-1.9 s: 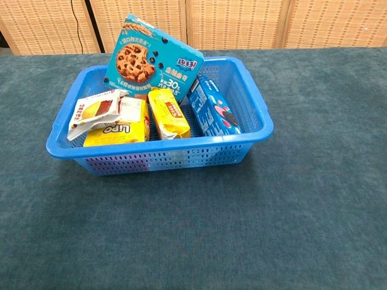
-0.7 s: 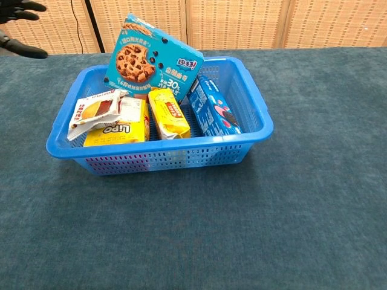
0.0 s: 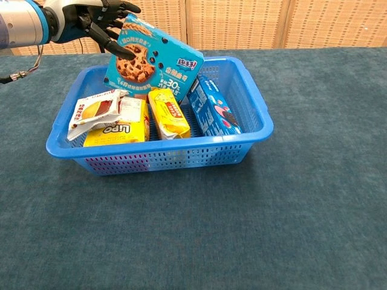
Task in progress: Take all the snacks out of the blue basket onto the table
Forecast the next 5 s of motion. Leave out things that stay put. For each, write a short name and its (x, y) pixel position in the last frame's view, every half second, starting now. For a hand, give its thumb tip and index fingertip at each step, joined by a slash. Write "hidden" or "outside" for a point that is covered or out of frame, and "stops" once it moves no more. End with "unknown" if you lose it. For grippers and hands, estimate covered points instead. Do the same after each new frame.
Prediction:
teal chocolate chip cookie box: (153, 65) (134, 31) (63, 12) (39, 45) (65, 53) stops
white pastry packet: (96, 113) (98, 112) (98, 112) (98, 112) (98, 112) (98, 112) (99, 112) (103, 111) (100, 114) (81, 88) (43, 63)
yellow and red Lipo bag: (119, 126) (120, 125) (120, 124) (120, 124) (120, 124) (120, 124) (120, 124) (123, 123) (127, 122) stops
left robot hand: (134, 57)/(140, 10) outside outside (30, 54)/(19, 8) (31, 23)/(30, 0) (47, 66)/(50, 9) (74, 116)/(105, 57) (92, 126)/(127, 67) (103, 102)/(103, 80) (86, 67)/(70, 55) (71, 45)/(50, 33)

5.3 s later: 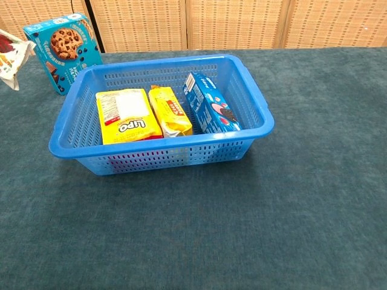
white pastry packet: (5, 56) (35, 122) (35, 122) (35, 122) (35, 122) (35, 122) (35, 122) (35, 122) (33, 121) (31, 119) (36, 121)
narrow yellow cracker pack: (171, 114) (171, 114) (171, 114) (171, 114) (171, 114) (171, 116) (169, 103) (121, 61) (37, 60) (11, 126) (13, 136)
yellow and red Lipo bag: (128, 121) (128, 121) (128, 121) (128, 121) (128, 121) (124, 122) (120, 123) stops
left robot hand: outside (13, 18)/(15, 0) (53, 95)/(87, 25) (115, 120)/(172, 58) (149, 124)/(196, 71) (156, 127)/(188, 92) (154, 113)/(173, 87) (106, 68)/(118, 37) (28, 48)/(41, 3) (15, 70)/(31, 0) (38, 88)/(70, 11)

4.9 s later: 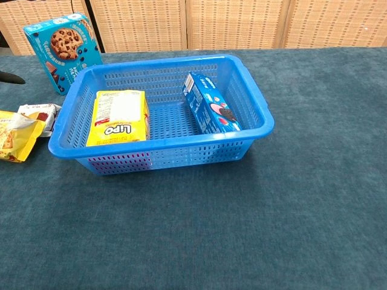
narrow yellow cracker pack: (13, 136) (13, 136) (13, 136) (13, 136) (13, 136) (13, 136) (13, 136) (13, 136) (11, 142) stops
yellow and red Lipo bag: (120, 123) (120, 123) (120, 123) (120, 123) (121, 124) (121, 102) (91, 65) (18, 63) (18, 91) (21, 98) (21, 98)
left robot hand: (25, 82)/(48, 0) (82, 107)/(143, 48) (100, 121)/(166, 76) (99, 134)/(162, 95) (102, 137)/(154, 111) (97, 109)/(134, 88) (90, 64)/(131, 36) outside outside outside outside

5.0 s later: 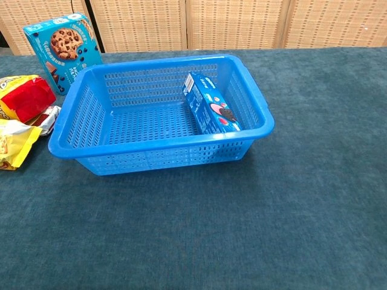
blue Oreo box: (212, 108) (212, 108) (212, 108) (212, 108) (212, 108) (212, 108) (211, 108) (201, 108) (191, 71) (243, 31) (271, 72)
blue plastic basket: (162, 112) (162, 112) (162, 112) (162, 112) (162, 112) (162, 112) (161, 112) (155, 114) (152, 115) stops
right robot hand: outside (324, 73)/(259, 2) (226, 94)/(158, 36) (214, 112)/(145, 71) (217, 111)/(143, 88) (233, 110)/(157, 100) (237, 120)/(164, 121) (227, 128)/(174, 132) (222, 92)/(179, 90) (271, 50)/(232, 41) (306, 49)/(250, 22)

